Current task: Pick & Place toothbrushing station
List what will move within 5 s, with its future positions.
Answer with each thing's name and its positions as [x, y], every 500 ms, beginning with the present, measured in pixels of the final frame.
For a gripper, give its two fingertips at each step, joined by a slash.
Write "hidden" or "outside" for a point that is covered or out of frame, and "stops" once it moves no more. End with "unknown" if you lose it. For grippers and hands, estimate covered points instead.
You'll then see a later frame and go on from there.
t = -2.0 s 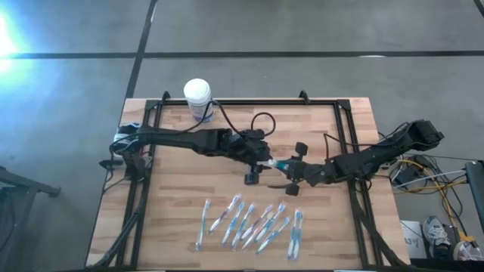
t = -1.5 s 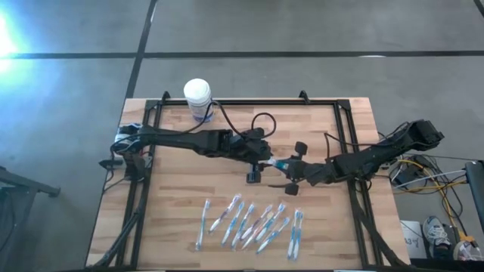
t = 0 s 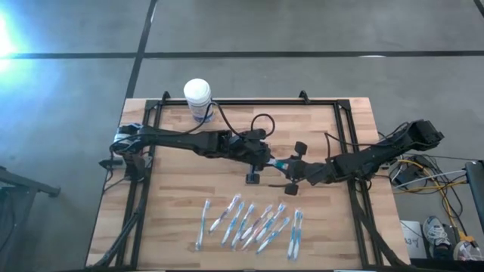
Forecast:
small teal bottle with white cap: [278, 164] [275, 162] [263, 156] [252, 149] stops
robot's left gripper: [273, 156]/[273, 162] [272, 157]/[272, 162] [259, 146]/[258, 151] [252, 139]/[251, 144] [251, 142]/[250, 147] [251, 142]/[251, 146] [252, 146]/[251, 151] [253, 145]/[252, 153] [246, 139]/[245, 151] [214, 158]/[214, 158] [195, 161]/[195, 161]
robot's right gripper: [274, 166]/[275, 163] [273, 167]/[276, 159] [274, 168]/[276, 158] [274, 173]/[275, 168] [279, 172]/[279, 172] [280, 172]/[280, 172] [280, 172]/[280, 172] [280, 173]/[280, 172] [280, 173]/[280, 172] [280, 175]/[280, 174] [299, 171]/[299, 171]

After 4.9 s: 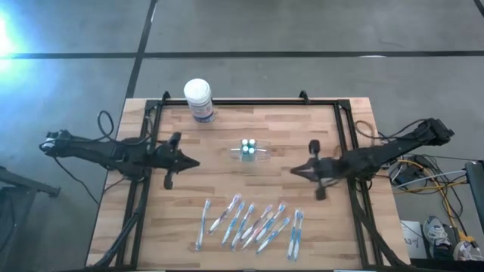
robot's left gripper: [197, 161]/[197, 161] [191, 158]/[191, 158] [193, 157]/[193, 157] [196, 161]/[196, 161] [197, 161]/[197, 162] [216, 168]/[216, 168] [209, 194]/[212, 199] [201, 210]/[206, 215] [204, 212]/[210, 218] [207, 212]/[208, 214] [216, 196]/[217, 196]
robot's right gripper: [291, 172]/[291, 171] [312, 161]/[312, 161] [319, 159]/[319, 159] [316, 161]/[316, 161] [313, 163]/[313, 163] stops

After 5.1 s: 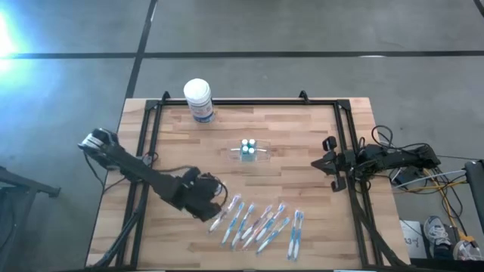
wrapped blue toothbrush: hidden [225, 166] [232, 142] [235, 137] [236, 137] stops
robot's left gripper: [218, 190]/[218, 190] [231, 157]/[231, 157] [237, 130]/[237, 131] [226, 128]/[227, 128] [238, 130]/[238, 131] [238, 133]/[239, 133] [238, 133]/[238, 133] [235, 128]/[238, 132] [225, 122]/[228, 129] [201, 142]/[201, 146] [191, 150]/[191, 151]

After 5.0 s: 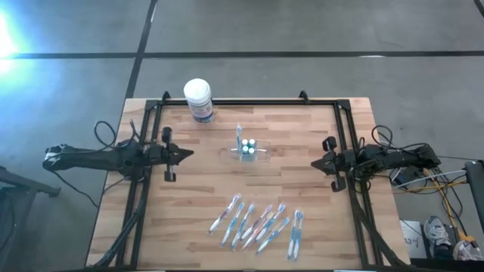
robot's left gripper: [191, 150]/[191, 151] [188, 156]/[188, 157] [190, 161]/[190, 161] [190, 161]/[190, 162] [190, 162]/[190, 162] [190, 163]/[190, 164] [190, 163]/[190, 164] stops
robot's right gripper: [311, 164]/[311, 164] [311, 164]/[311, 164] [311, 164]/[311, 164] [304, 161]/[304, 161] [295, 189]/[295, 189] [303, 215]/[303, 215] [303, 227]/[303, 227] [300, 228]/[306, 224] stops

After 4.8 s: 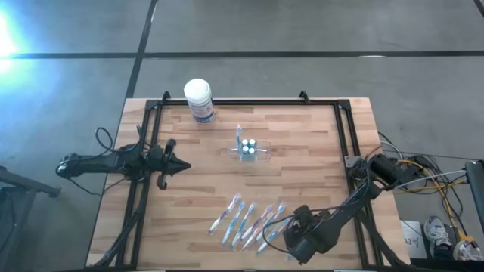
wrapped blue toothbrush: hidden hidden [307, 236] [307, 236] [307, 236] [305, 233] [297, 220] [291, 195] [296, 184] [300, 175] [303, 166]
wrapped blue toothbrush: [293, 234] [293, 234] [292, 234] [292, 233] [291, 233] [291, 233] [285, 225] stops
robot's right gripper: [298, 228]/[306, 224] [303, 228]/[307, 224] [303, 229]/[304, 228] [302, 231]/[307, 227] [303, 232]/[308, 228] [306, 228]/[307, 227] [295, 214]/[295, 214] [292, 193]/[292, 193] [299, 183]/[299, 182] [306, 169]/[306, 169] [309, 166]/[309, 166]

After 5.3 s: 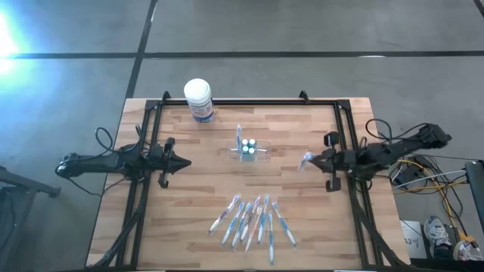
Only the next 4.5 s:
wrapped blue toothbrush: [305, 161] [289, 151] [274, 142] [261, 134] [259, 137] [259, 137] [262, 138] [265, 139] [269, 139] [269, 140]
robot's right gripper: [307, 159]/[307, 159] [278, 142]/[278, 142] [264, 132]/[264, 132] [263, 130]/[263, 130] [261, 132]/[261, 131] [261, 133]/[261, 133] [264, 136]/[264, 136] [267, 139]/[267, 138] [272, 138]/[272, 138] [271, 141]/[271, 141]

